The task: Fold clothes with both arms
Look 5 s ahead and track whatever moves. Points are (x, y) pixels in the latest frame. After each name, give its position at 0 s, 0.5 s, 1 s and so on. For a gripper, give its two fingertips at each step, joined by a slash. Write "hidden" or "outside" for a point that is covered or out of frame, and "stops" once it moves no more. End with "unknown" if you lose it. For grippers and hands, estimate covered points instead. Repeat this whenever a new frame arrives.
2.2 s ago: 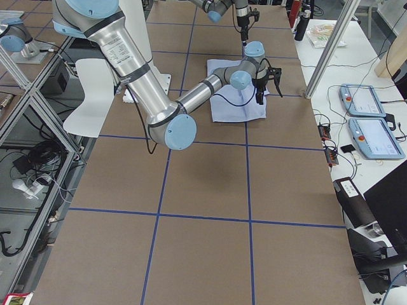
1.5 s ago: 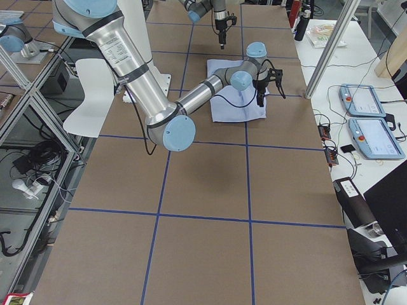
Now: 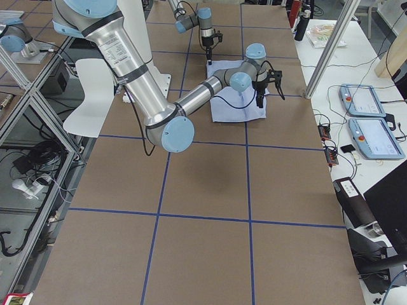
light blue shirt: (237, 91) (238, 87) (239, 84) (242, 81) (247, 78) (252, 76) stops
robot's left gripper: (211, 64)/(211, 65) (210, 63)/(210, 63) (227, 54)/(226, 54) (260, 51)/(260, 51) (275, 52)/(275, 52) (274, 43)/(273, 48) (268, 37)/(266, 43) (266, 36)/(264, 42) (264, 36)/(262, 41) stops
robot's right gripper: (263, 94)/(261, 108) (263, 95)/(261, 108) (263, 95)/(261, 108) (262, 93)/(261, 106) (261, 92)/(260, 106) (258, 87)/(256, 100) (257, 76)/(255, 88) (257, 70)/(256, 82) (257, 72)/(261, 82) (256, 73)/(263, 80) (253, 79)/(261, 84)

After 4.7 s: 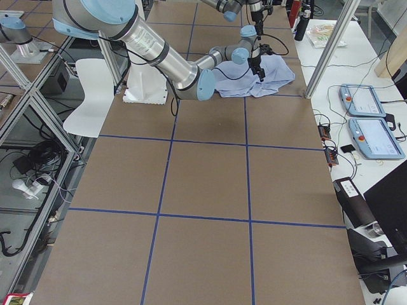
robot's right gripper: (255, 75)/(262, 82) (253, 80)/(261, 84) (255, 81)/(258, 83) (257, 81)/(257, 81) (260, 89)/(260, 89) (255, 87)/(258, 90) (244, 77)/(246, 87) (236, 83)/(233, 93) (232, 90)/(230, 97) (231, 91)/(228, 99) (227, 92)/(224, 99)

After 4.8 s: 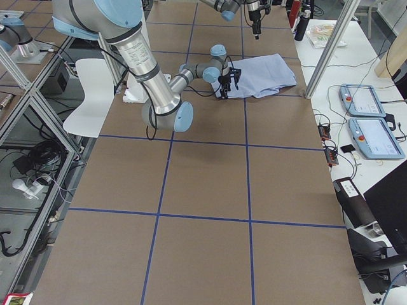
light blue shirt: (253, 77) (253, 77) (253, 77) (253, 77) (253, 77) (253, 77) (252, 77) (249, 78) (243, 81) (238, 83) (238, 83)
robot's left gripper: (260, 35)/(258, 40) (260, 35)/(258, 40) (260, 35)/(258, 40) (260, 35)/(258, 40) (260, 35)/(258, 40) (260, 35)/(258, 40) (260, 35)/(258, 40) (258, 35)/(257, 40) (238, 43)/(238, 45) (216, 56)/(217, 58) (201, 66)/(205, 69)
robot's right gripper: (228, 91)/(226, 99) (225, 92)/(223, 99) (223, 92)/(222, 98) (224, 93)/(222, 99) (223, 95)/(222, 98) (223, 96)/(222, 98) (220, 91)/(220, 91) (217, 90)/(217, 90) (203, 90)/(203, 90) stops

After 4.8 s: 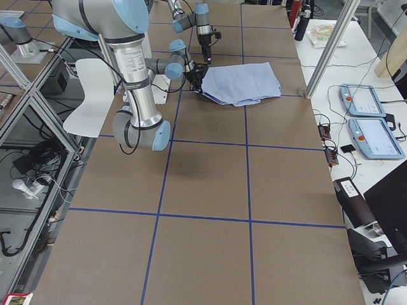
robot's left gripper: (206, 64)/(208, 66) (199, 68)/(202, 71) (195, 70)/(199, 74) (194, 71)/(197, 75) stops
robot's right gripper: (202, 93)/(202, 93) (203, 90)/(202, 94) (204, 90)/(202, 93) (204, 90)/(202, 93) (204, 90)/(202, 93) (204, 91)/(202, 94) (208, 89)/(206, 95) (211, 89)/(207, 99) (211, 94)/(207, 102) (209, 95)/(205, 103) (207, 95)/(203, 103)

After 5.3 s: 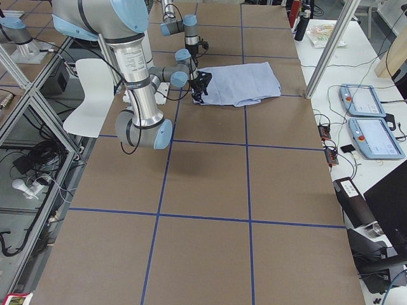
light blue shirt: (237, 84) (237, 84) (237, 84) (237, 84) (234, 84) (229, 84) (228, 85) (228, 85) (230, 85) (234, 85) (237, 84)
robot's left gripper: (195, 74)/(195, 74) (195, 74)/(195, 74) (195, 74)/(195, 74) (195, 73)/(195, 73) (194, 70)/(194, 70) (189, 58)/(189, 58) (187, 52)/(187, 52) (206, 49)/(207, 49) (234, 50)/(234, 50) (251, 60)/(251, 61) (253, 60)/(254, 63)
robot's right gripper: (207, 95)/(203, 103) (206, 97)/(203, 103) (205, 100)/(205, 100) (206, 99)/(206, 99) (205, 92)/(205, 92) (191, 85)/(191, 85) (187, 80)/(187, 80) (211, 75)/(210, 75) (235, 72)/(235, 72) (255, 81)/(255, 81) (259, 80)/(258, 84)

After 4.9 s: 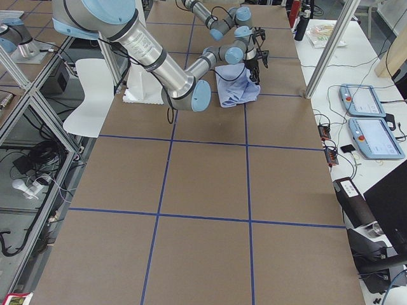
robot's left gripper: (253, 61)/(254, 64) (250, 49)/(249, 54) (249, 47)/(248, 52) (249, 47)/(248, 52) (249, 47)/(248, 52) (249, 47)/(248, 52) (248, 46)/(247, 51) (248, 46)/(247, 51) (245, 43)/(244, 48) (249, 21)/(245, 28) outside/(244, 4)
robot's right gripper: (259, 82)/(258, 85) (253, 69)/(250, 78) (237, 78)/(235, 87) (232, 86)/(236, 92) (234, 89)/(236, 91) (243, 89)/(243, 89) (254, 90)/(254, 90) (262, 83)/(265, 86) (265, 81)/(271, 89) (260, 99)/(268, 109) (243, 136)/(253, 150)

